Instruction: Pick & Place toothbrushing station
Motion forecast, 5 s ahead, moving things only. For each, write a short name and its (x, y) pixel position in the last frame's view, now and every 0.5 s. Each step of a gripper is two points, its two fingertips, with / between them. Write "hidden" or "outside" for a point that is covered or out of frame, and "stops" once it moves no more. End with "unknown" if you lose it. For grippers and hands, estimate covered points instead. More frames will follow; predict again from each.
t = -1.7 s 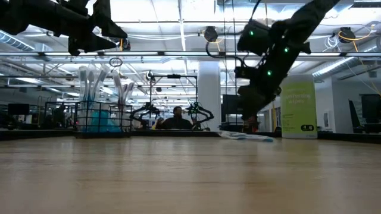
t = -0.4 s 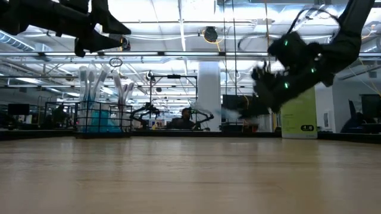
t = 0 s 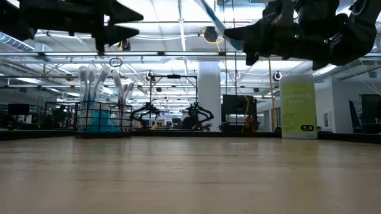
wrapped blue and white toothbrush: (217, 23) (217, 23) (217, 23) (216, 25) (217, 26) (205, 29) (158, 43) (109, 63) (89, 79) (88, 93) (91, 99)
robot's left gripper: (139, 31)/(143, 18) (173, 3)/outside (204, 1)/outside (205, 4)/outside (209, 1)/outside outside (168, 11)/(168, 10) (113, 32)/(113, 32) (97, 47)/(97, 47) (98, 66)/(98, 66) (102, 84)/(103, 84)
robot's right gripper: (226, 36)/(225, 37) (226, 35)/(226, 36) (226, 36)/(226, 37) (226, 39)/(226, 39) (226, 41)/(225, 42) (226, 42)/(225, 43) (228, 37)/(224, 50) stops

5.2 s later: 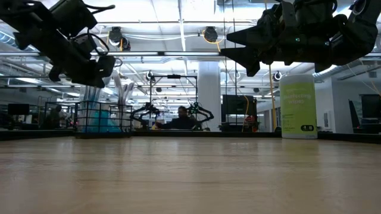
robot's left gripper: (104, 87)/(104, 87) (104, 85)/(112, 83) (104, 70)/(115, 62) (107, 28)/(108, 13) (79, 25)/(72, 11) (94, 40)/(82, 25) (93, 47)/(80, 34) (92, 50)/(81, 38) stops
robot's right gripper: (228, 39)/(224, 51) (228, 39)/(224, 52) (228, 39)/(224, 52) (229, 38)/(224, 51) (261, 12)/(246, 30) (274, 28)/(268, 41) (283, 34)/(276, 44) (290, 50)/(285, 59) (300, 52)/(292, 60) (304, 67)/(295, 73) (304, 66)/(295, 73)

